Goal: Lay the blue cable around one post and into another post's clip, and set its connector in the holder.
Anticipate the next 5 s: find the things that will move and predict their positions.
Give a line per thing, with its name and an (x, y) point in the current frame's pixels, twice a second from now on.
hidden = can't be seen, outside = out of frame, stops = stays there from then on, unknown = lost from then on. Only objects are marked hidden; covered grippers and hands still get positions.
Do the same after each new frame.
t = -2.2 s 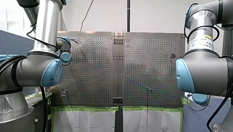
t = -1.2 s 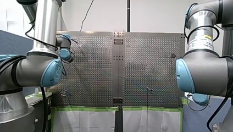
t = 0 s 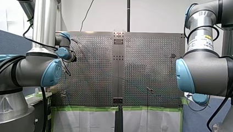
blue cable: (101, 72) (100, 73) (100, 73) (100, 73) (100, 74) (99, 74) (99, 75) (97, 78) (96, 80) stops
robot's left gripper: (74, 59) (69, 57) (70, 57) (70, 55) (70, 53) (65, 48) (63, 38) (65, 29) (69, 28) (70, 34) (68, 37)
robot's right gripper: (202, 102) (202, 102) (202, 101) (202, 102) (202, 102) (201, 102) (200, 102) (195, 99) (185, 96) (182, 96) (181, 96)

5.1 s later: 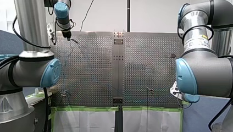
robot's left gripper: (68, 37) (66, 37) (66, 37) (66, 38) (67, 40) (68, 46) (70, 44) (71, 43) (67, 42) (63, 42) (62, 37)

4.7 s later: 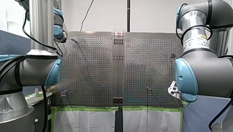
blue cable: (94, 81) (93, 80) (92, 78) (91, 75) (91, 75) (91, 75) (92, 75) (93, 76) (94, 77) stops
robot's left gripper: (63, 40) (62, 35) (64, 32) (66, 33) (67, 32) (68, 37) (68, 43) (70, 46) (71, 49) (70, 50) (70, 51)

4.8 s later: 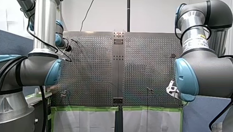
robot's left gripper: (70, 50) (71, 50) (72, 48) (72, 45) (71, 45) (71, 44) (70, 43) (62, 36) (64, 26) (69, 23) (70, 25)

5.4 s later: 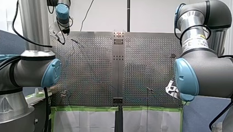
robot's left gripper: (66, 32) (65, 32) (67, 30) (70, 31) (70, 31) (68, 33) (67, 35) (67, 35) (68, 32) (74, 25) (82, 31)
robot's right gripper: (176, 94) (176, 94) (176, 94) (176, 94) (175, 94) (175, 94) (175, 94) (175, 94) (174, 95) (173, 95) (171, 89)

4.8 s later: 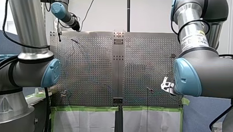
robot's left gripper: (79, 28) (85, 37) (89, 52) (97, 66) (102, 80) (113, 87) (117, 81) (120, 76) (121, 74) (121, 76) (118, 87)
robot's right gripper: (173, 91) (168, 89) (165, 87) (165, 86) (163, 86) (162, 86) (161, 86) (160, 83) stops

